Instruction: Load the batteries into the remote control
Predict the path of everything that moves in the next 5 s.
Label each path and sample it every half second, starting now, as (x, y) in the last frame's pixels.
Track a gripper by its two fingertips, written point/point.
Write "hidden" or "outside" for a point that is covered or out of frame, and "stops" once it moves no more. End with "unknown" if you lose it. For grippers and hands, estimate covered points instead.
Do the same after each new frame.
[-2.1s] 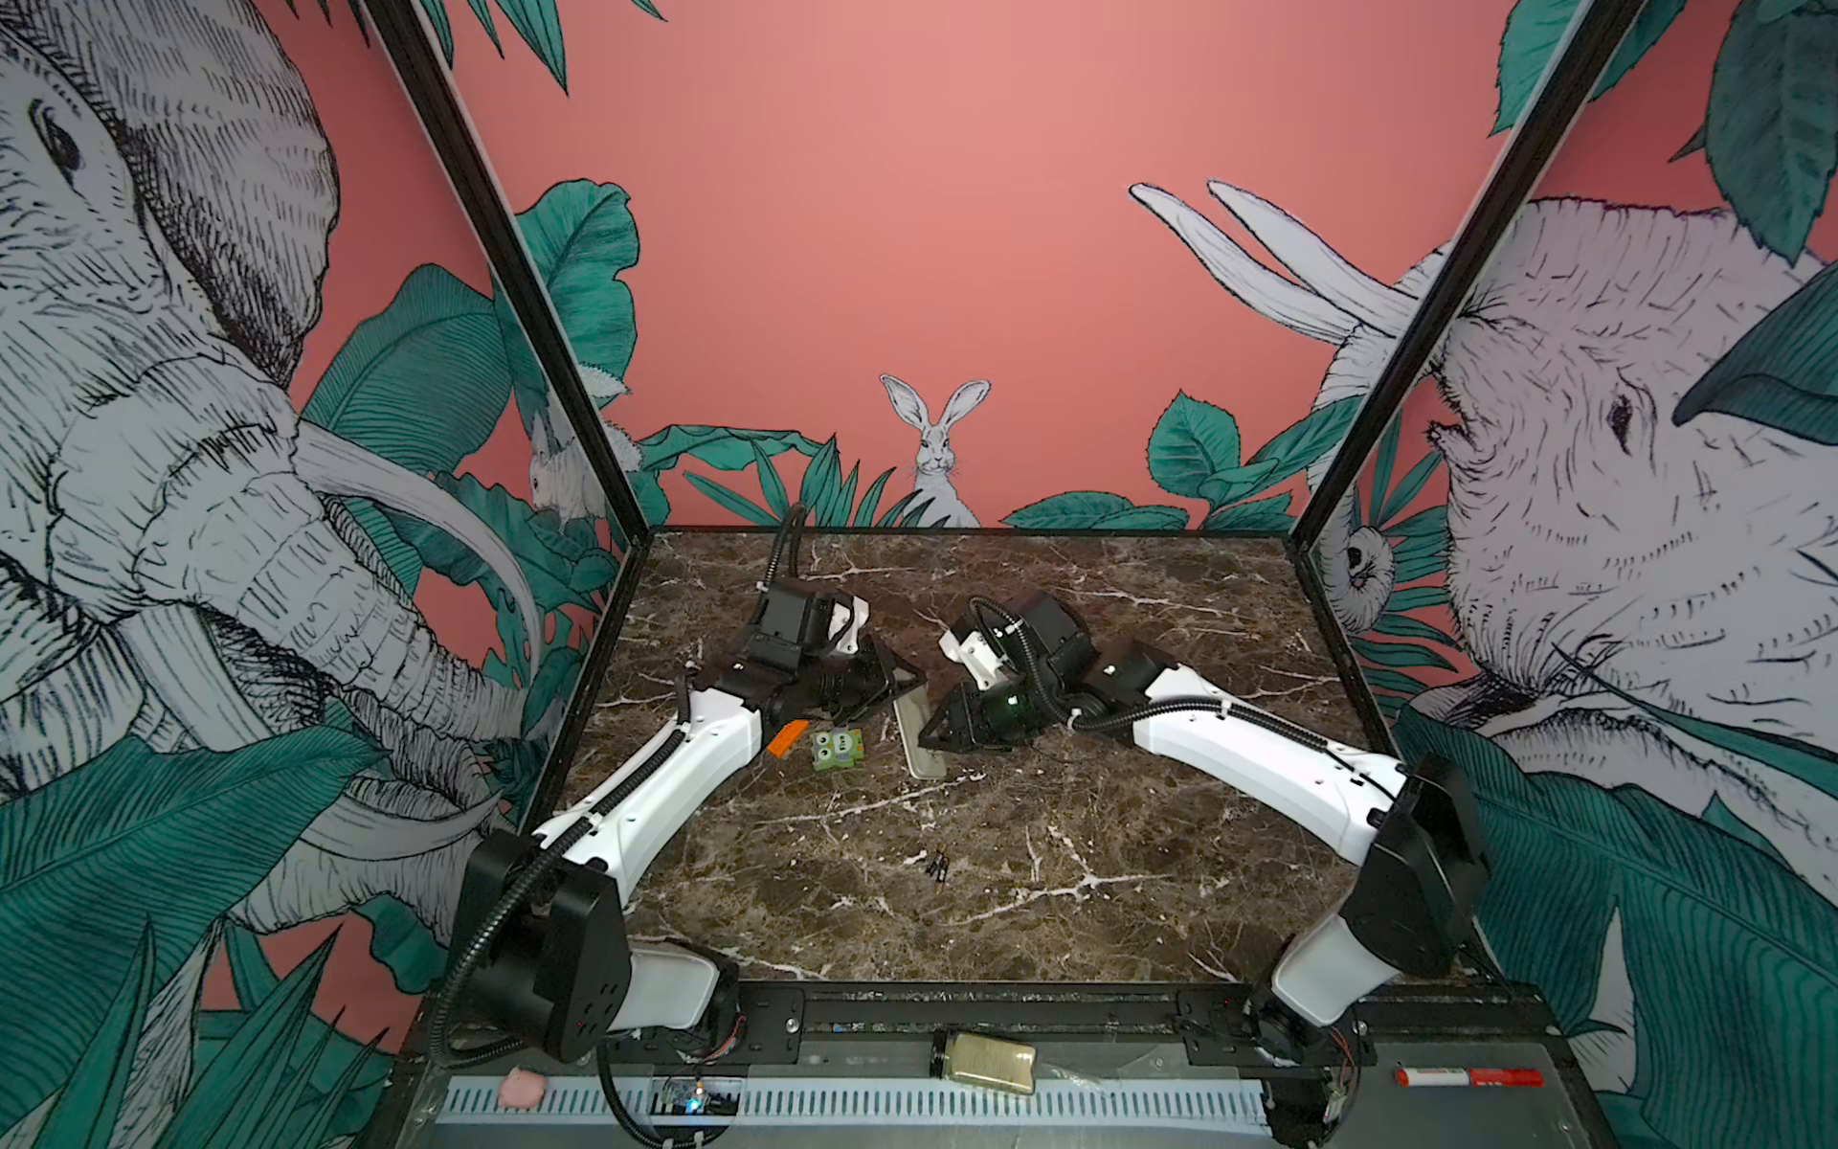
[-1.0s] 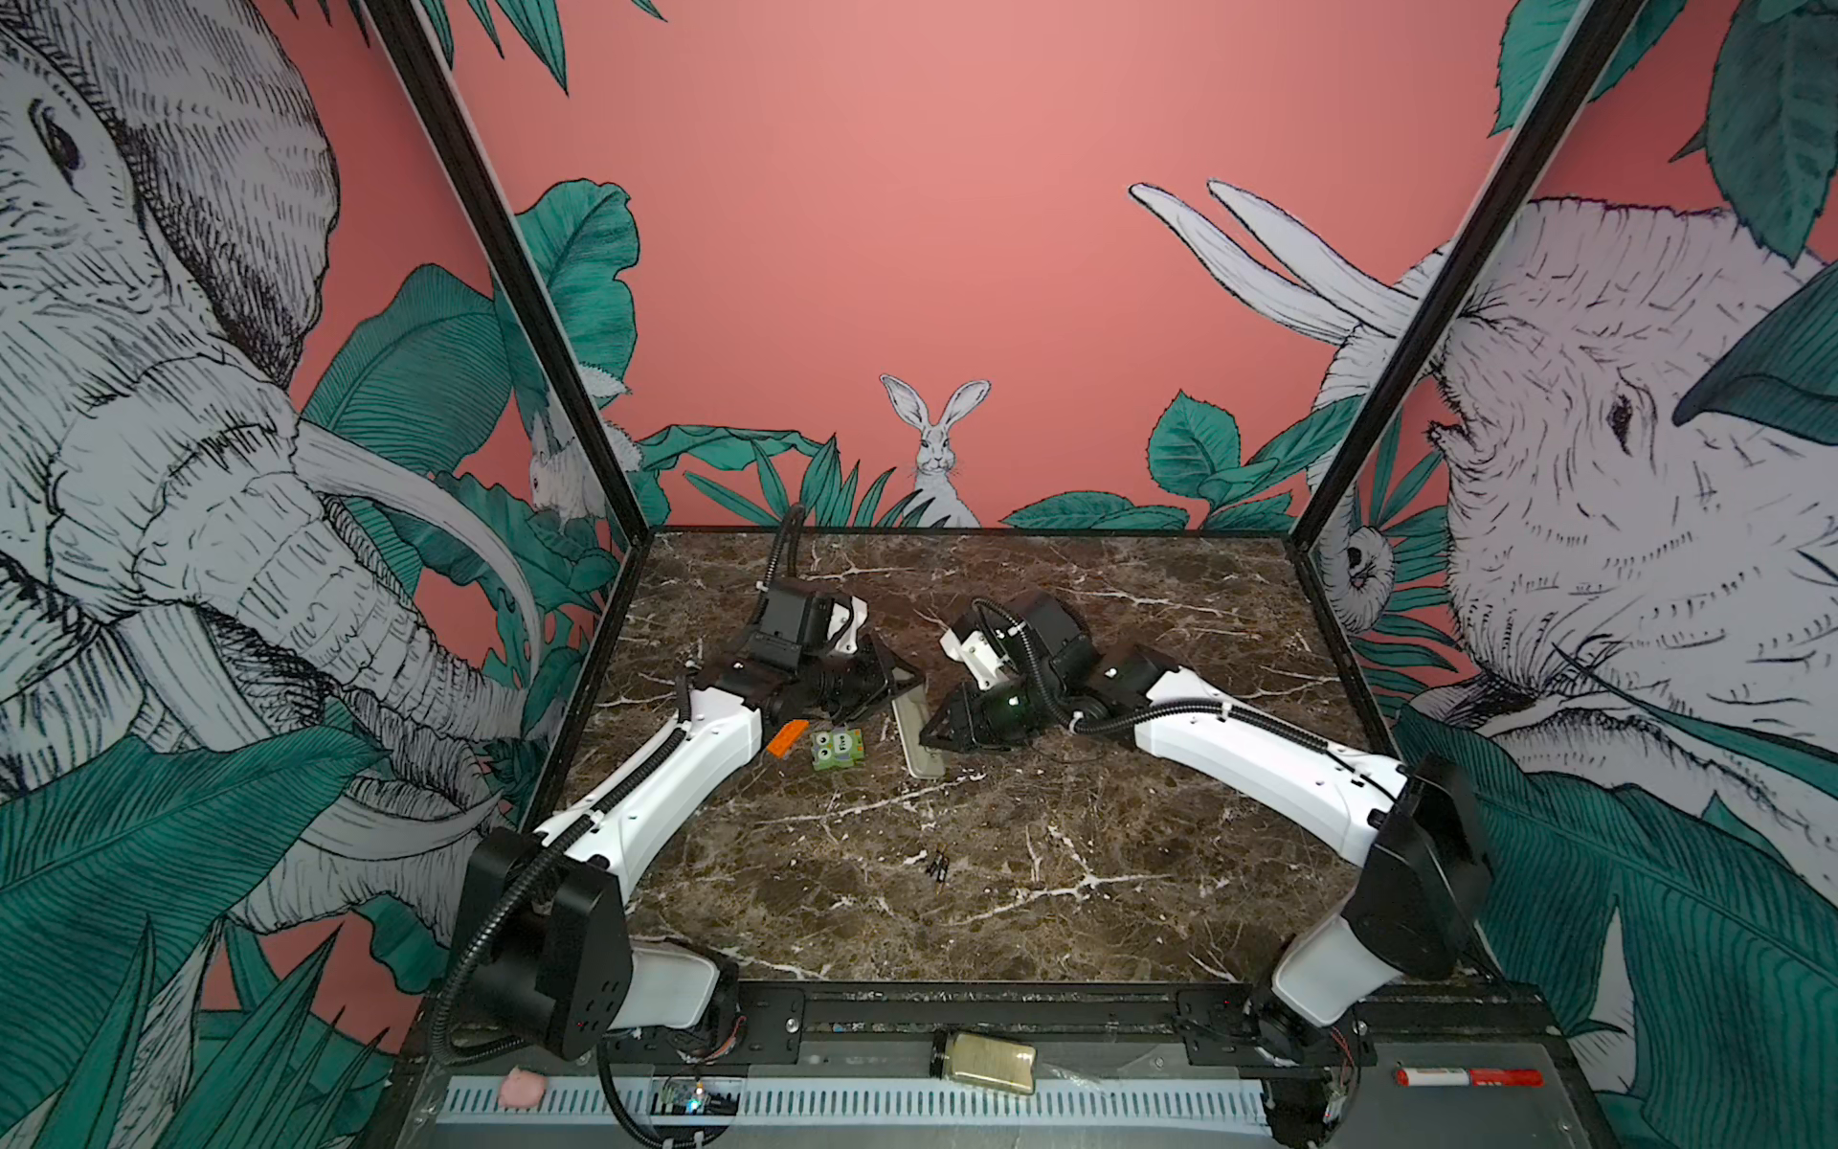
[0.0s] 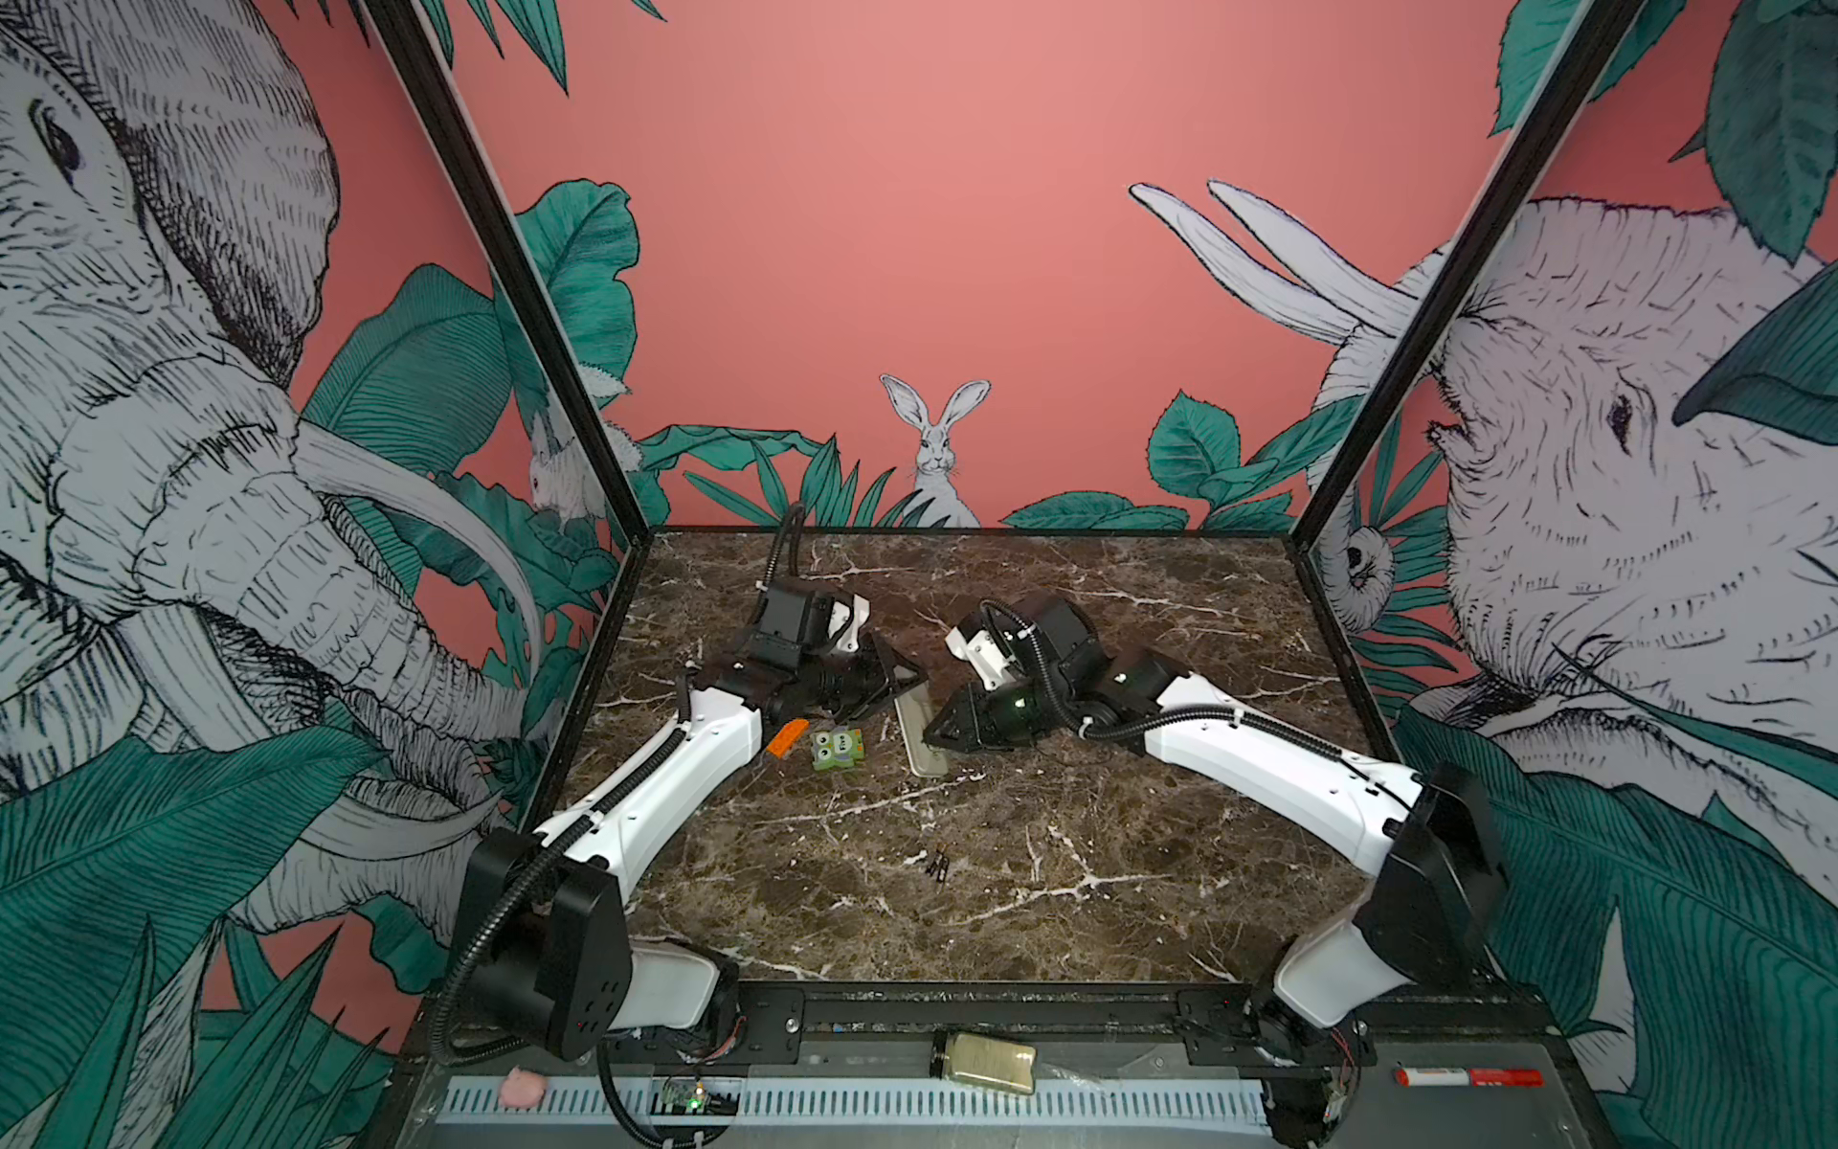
beige remote control: (922, 730) (922, 730) (919, 734) (918, 742) (917, 749) (913, 750) (891, 758) (861, 763) (826, 767) (797, 771) (788, 774)
beige battery cover: (928, 753) (928, 753) (925, 757) (924, 769) (922, 782) (859, 1023) (844, 1016) stops
left gripper: (925, 678)/(902, 695) (925, 678)/(902, 695) (925, 680)/(902, 700) (925, 687)/(901, 707) (925, 695)/(899, 715) (922, 695)/(896, 718) (897, 707)/(871, 728) (864, 715)/(839, 736) (824, 718)/(802, 742) (791, 722)/(771, 748) (782, 725)/(764, 751)
right gripper: (922, 735)/(933, 747) (922, 735)/(933, 747) (922, 738)/(933, 749) (933, 742)/(945, 754) (948, 748)/(959, 759) (962, 750)/(974, 761) (960, 774)/(974, 788) (938, 828)/(953, 842) (902, 901)/(920, 915) (868, 965)/(888, 979) (841, 992)/(863, 1008)

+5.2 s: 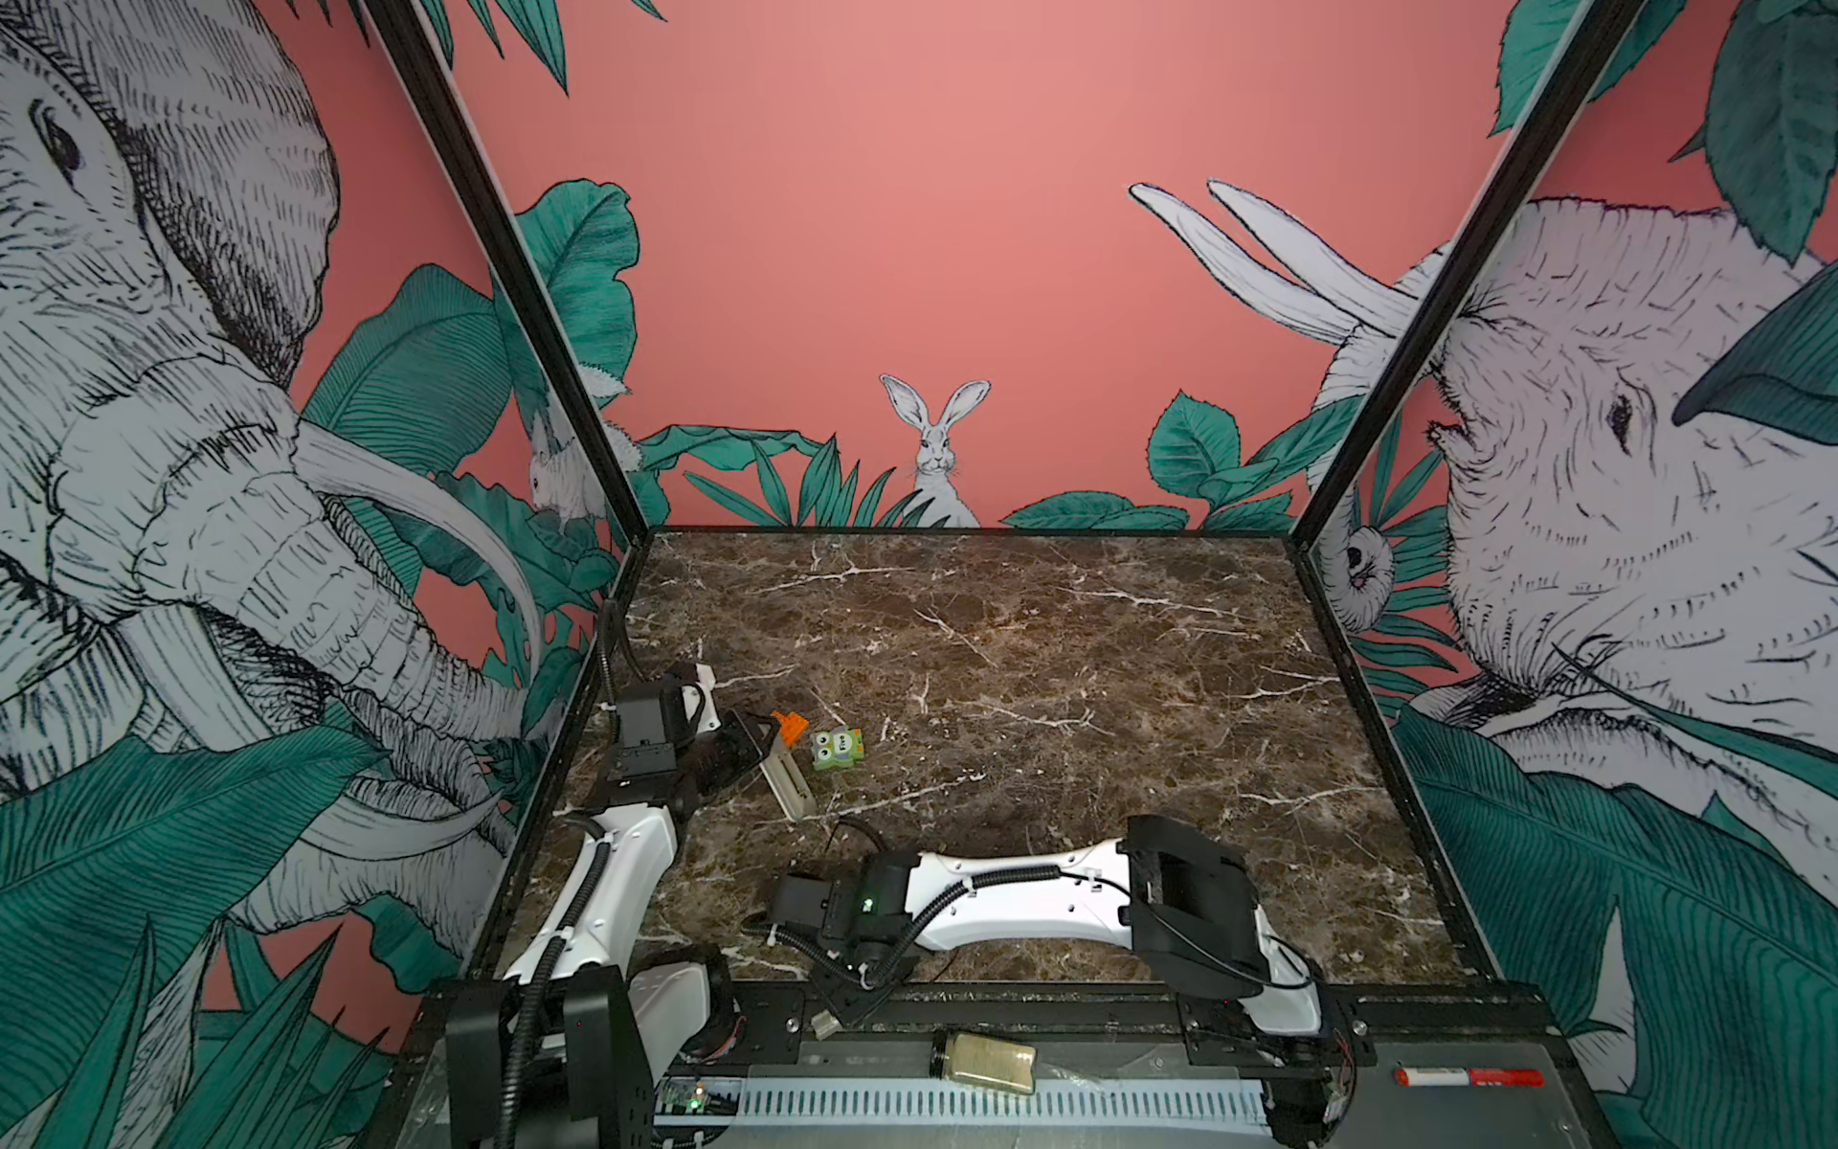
beige remote control: (784, 776) (790, 778) (790, 781) (793, 784) (795, 791) (798, 794) (803, 794) (823, 798) (851, 809) (868, 810) (882, 807)
beige battery cover: (838, 1014) (836, 1014) (836, 1014) (836, 1014) (837, 1015) (841, 1016) (850, 1002) (920, 942) (1010, 892) (1034, 871) (1034, 856)
left gripper: (778, 727)/(761, 753) (784, 730)/(764, 755) (784, 730)/(764, 758) (787, 732)/(767, 761) (791, 739)/(770, 768) (794, 742)/(772, 771) (799, 742)/(777, 771) (827, 747)/(801, 774) (861, 754)/(835, 780) (877, 753)/(852, 779) (887, 750)/(862, 776)
right gripper: (830, 1003)/(853, 1020) (827, 1005)/(850, 1025) (827, 1008)/(850, 1028) (830, 1008)/(850, 1028) (833, 1011)/(850, 1028) (835, 1009)/(852, 1027) (845, 993)/(863, 1013) (924, 937)/(942, 957) (1015, 887)/(1030, 907) (1033, 866)/(1049, 885) (1028, 853)/(1045, 870)

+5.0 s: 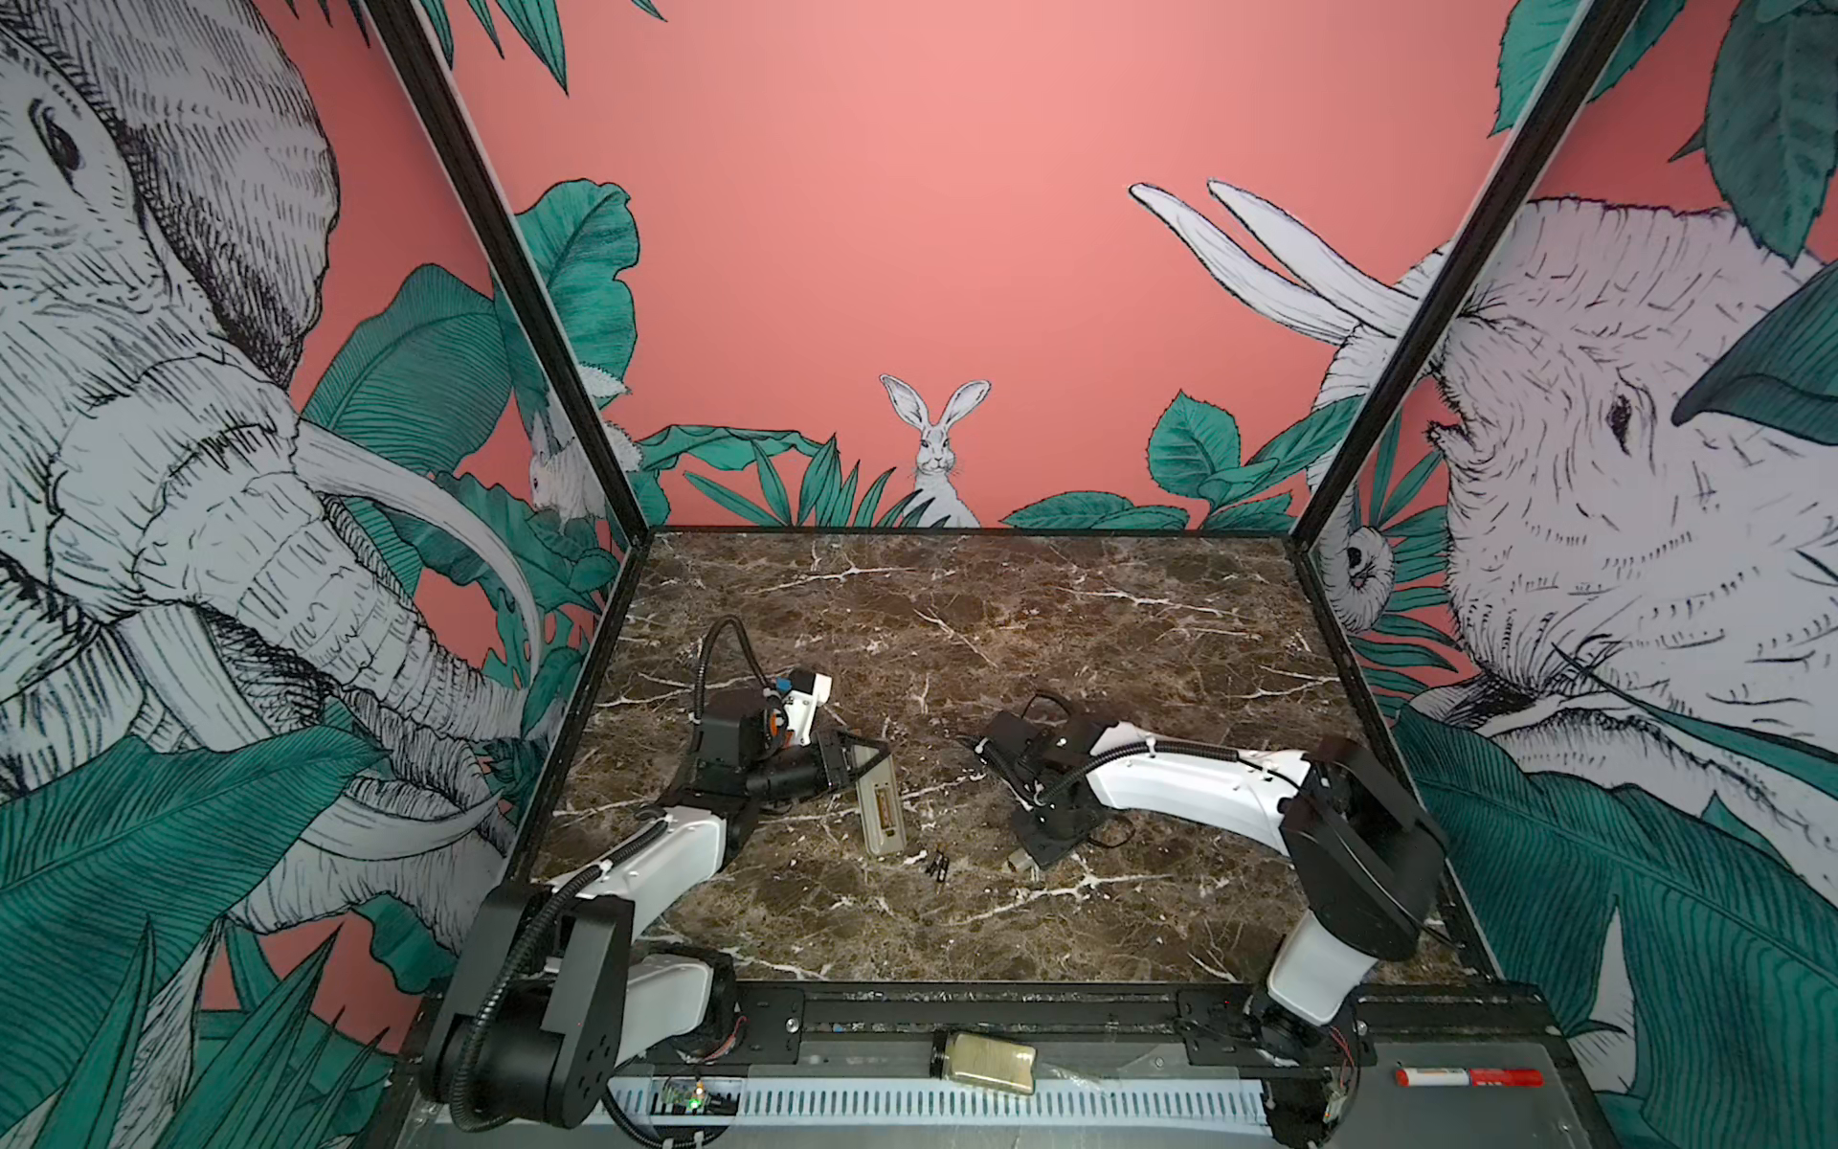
right gripper: (1028, 853)/(1045, 870) (1014, 830)/(1031, 845) (995, 817)/(1011, 831) (971, 824)/(986, 839) (950, 846)/(964, 859) (931, 867)/(945, 878) (921, 875)/(937, 887) (916, 880)/(932, 892) (916, 882)/(930, 892) (922, 883)/(935, 892) (946, 876)/(958, 884)

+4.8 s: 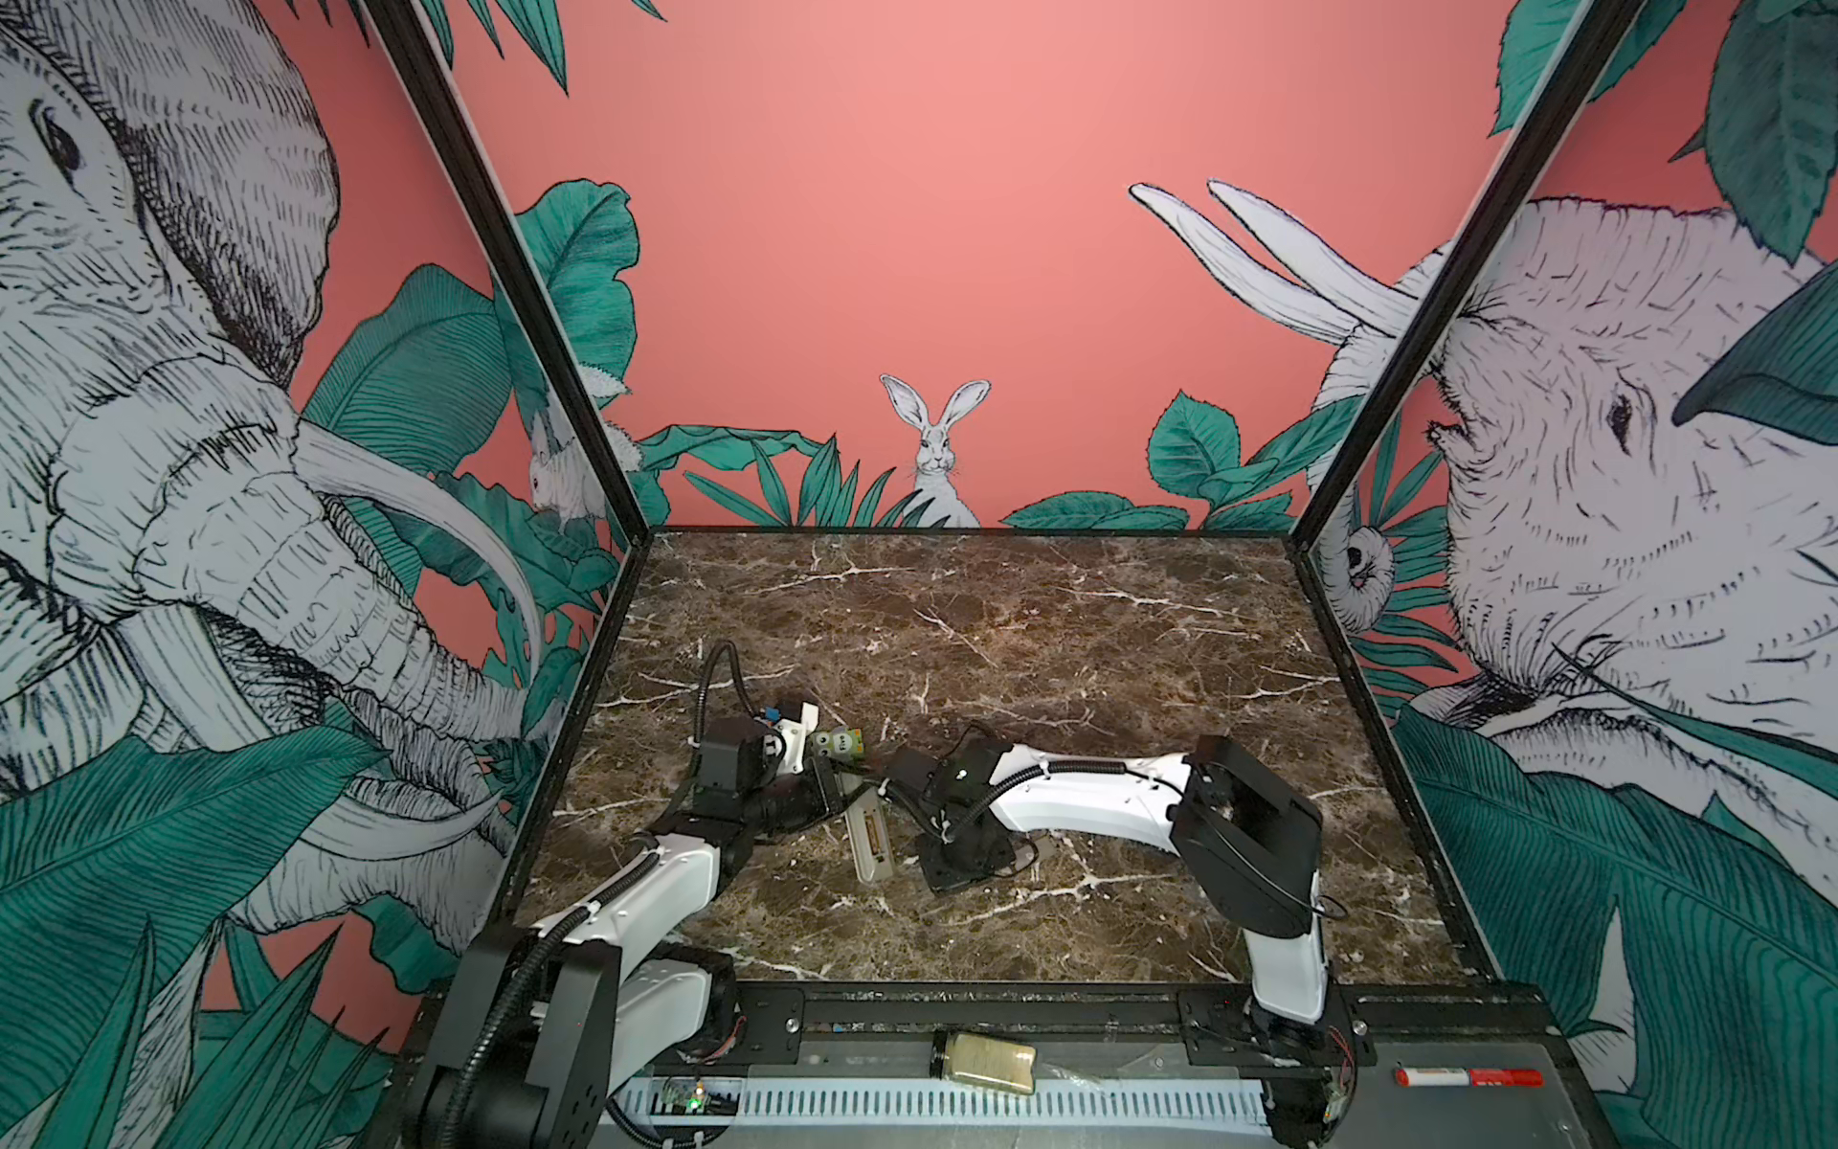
beige remote control: (870, 836) (896, 822) (916, 813) (922, 807) stops
small black battery: hidden (942, 867) (942, 867) (942, 867) (942, 867) (942, 867) (942, 867) (942, 867) (961, 818) (944, 813) (942, 816)
left gripper: (879, 778)/(850, 804) (908, 764)/(879, 790) (925, 755)/(899, 781) (930, 753)/(905, 776) stops
right gripper: (930, 885)/(942, 893) (971, 862)/(982, 870) (976, 847)/(988, 859) (979, 850)/(991, 859) (981, 852)/(993, 861) (979, 850)/(991, 859) (979, 850)/(991, 859) (976, 847)/(988, 856) (958, 814)/(970, 823) (941, 808)/(953, 817) (939, 813)/(951, 822)

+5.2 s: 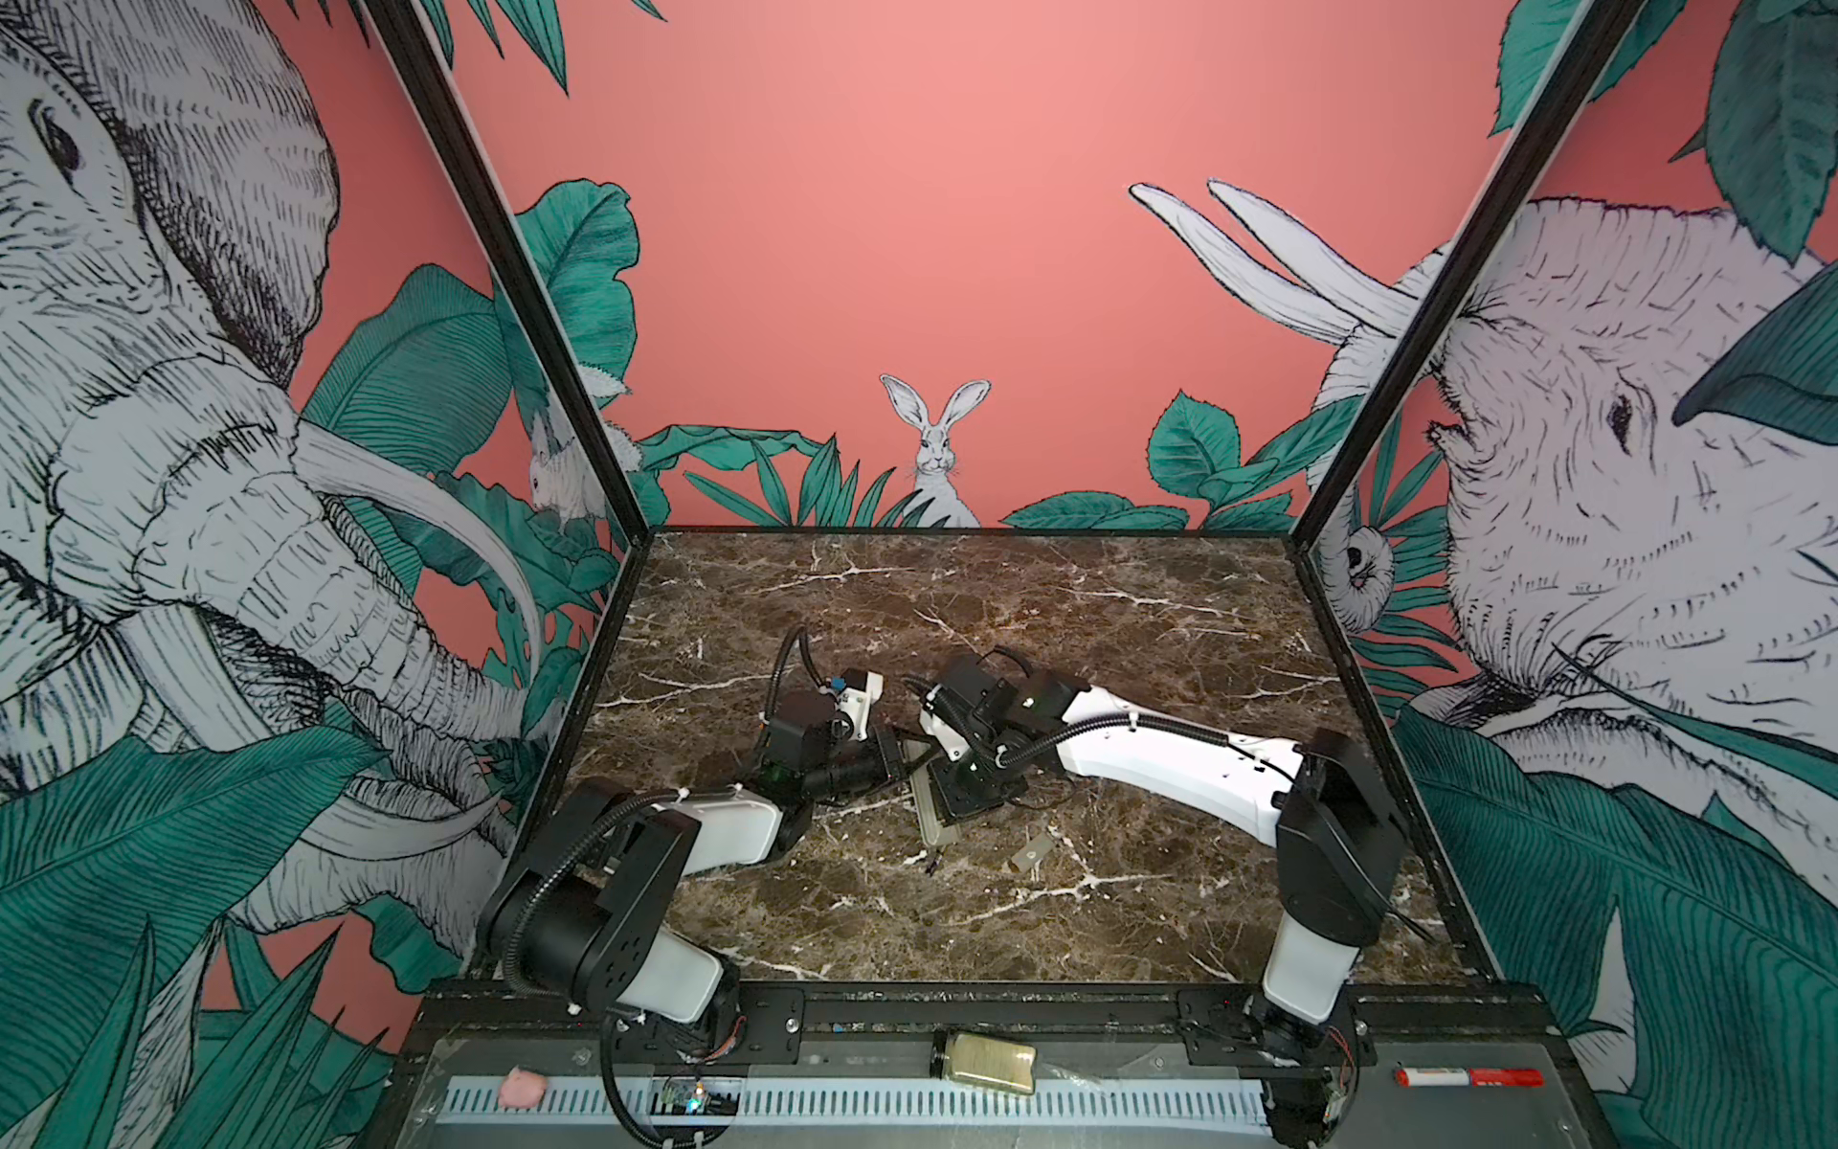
beige remote control: (933, 799) (937, 795) (943, 791) (951, 787) (958, 772) (964, 765) stops
small black battery: (942, 816) (946, 818) (950, 817) (954, 813) (959, 795) (967, 788) stops
left gripper: (942, 744)/(916, 767) (946, 740)/(920, 763) (950, 736)/(925, 759) (954, 732)/(930, 755) (961, 718)/(938, 741) stops
right gripper: (939, 813)/(951, 822) (943, 815)/(954, 823) (946, 814)/(957, 822) (948, 810)/(959, 819) (953, 794)/(964, 802) (958, 790)/(969, 799) (958, 789)/(969, 797) (955, 786)/(968, 795) (952, 781)/(968, 789) (952, 771)/(971, 780) (956, 761)/(976, 770)

